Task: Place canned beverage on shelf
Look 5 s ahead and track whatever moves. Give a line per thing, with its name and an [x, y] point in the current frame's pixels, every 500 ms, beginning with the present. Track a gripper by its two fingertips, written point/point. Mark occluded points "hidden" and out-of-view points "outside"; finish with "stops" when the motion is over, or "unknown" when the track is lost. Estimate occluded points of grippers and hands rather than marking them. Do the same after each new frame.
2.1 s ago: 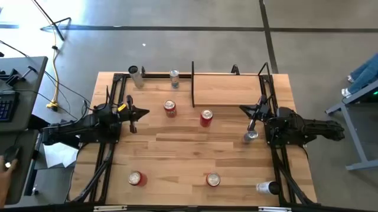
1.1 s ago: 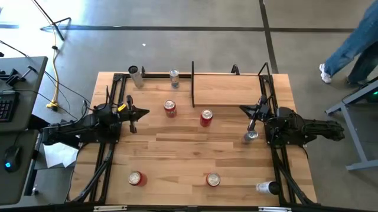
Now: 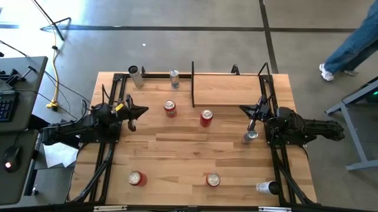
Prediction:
robot's left gripper: [149, 108]/[149, 108] [148, 107]/[148, 107] [154, 102]/[154, 102] [164, 100]/[164, 100] [180, 100]/[180, 101] [200, 110]/[200, 110] [208, 114]/[208, 116] [208, 108]/[208, 120] stops

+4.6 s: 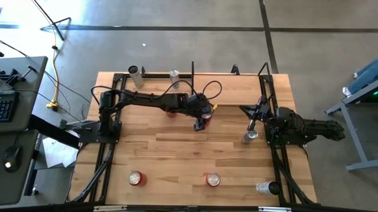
robot's left gripper: [207, 110]/[208, 121] [207, 108]/[208, 119] [206, 106]/[208, 117] [205, 107]/[207, 117] [204, 102]/[207, 109] [204, 107]/[204, 109] [206, 104]/[210, 116] [204, 100]/[208, 112] [204, 101]/[209, 113] [205, 102]/[209, 114] [201, 105]/[205, 117]

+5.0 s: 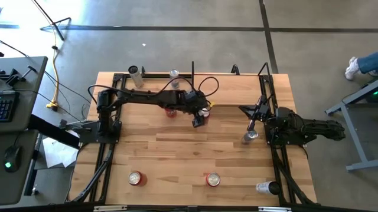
red soda can: [204, 116] [204, 116] [204, 116] [207, 113] [210, 109] [213, 106] [211, 100] [209, 95] [207, 90] stops
robot's left gripper: [201, 105]/[205, 117] [201, 104]/[205, 116] [203, 105]/[207, 117] [204, 108]/[208, 119] [205, 109]/[209, 119] [211, 96]/[216, 106] [206, 78]/[212, 86] [206, 80]/[212, 87] [206, 82]/[213, 91] [209, 75]/[216, 85] [212, 98]/[213, 101]

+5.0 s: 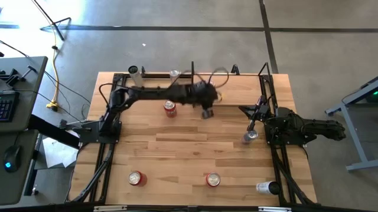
red soda can: [209, 90] [209, 90] [209, 90] [207, 85] [206, 80] stops
robot's left gripper: [212, 98]/[213, 101] [213, 98]/[213, 98] [211, 94]/[211, 94] [212, 87]/[212, 87] [211, 81]/[211, 81] [211, 79]/[211, 79] [218, 90]/[218, 90] [197, 109]/[197, 109] [177, 125]/[177, 125] [168, 118]/[168, 118] [168, 111]/[168, 111]
robot's right gripper: [239, 106]/[239, 106] [239, 106]/[239, 106] [239, 106]/[239, 106] [239, 106]/[239, 106] [239, 106]/[239, 106] [239, 106]/[239, 106] [239, 106]/[239, 106] [239, 106]/[239, 106] [240, 105]/[240, 105] [241, 102]/[241, 102] [222, 103]/[222, 103]

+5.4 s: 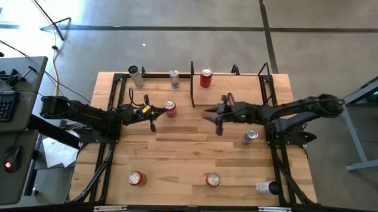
robot's left gripper: [168, 110]/[168, 110] [166, 107]/[166, 107] [160, 106]/[160, 106] stops
robot's right gripper: [202, 116]/[203, 110] [175, 114]/[177, 105] [167, 108]/[170, 99] [167, 108]/[169, 99] [166, 110]/[168, 101] [167, 110]/[169, 102] [168, 109]/[171, 99] [169, 110]/[171, 100] [168, 111]/[169, 102] [167, 111]/[169, 101] [176, 102]/[177, 97]

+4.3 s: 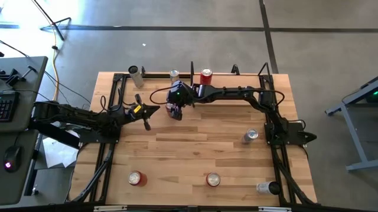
red soda can: [171, 109] [172, 109] [172, 109] [172, 109] [171, 108] [171, 108] [170, 106] [186, 89] [222, 74] [233, 74] [237, 75]
robot's right gripper: [168, 112]/[169, 102] [170, 107]/[171, 97] [180, 98]/[181, 97] [174, 109]/[177, 98] [169, 109]/[171, 98] [168, 110]/[169, 100] [166, 107]/[168, 98] [186, 90]/[190, 78] [223, 72]/[230, 63] [234, 72]/[241, 67] [236, 73]/[243, 68]

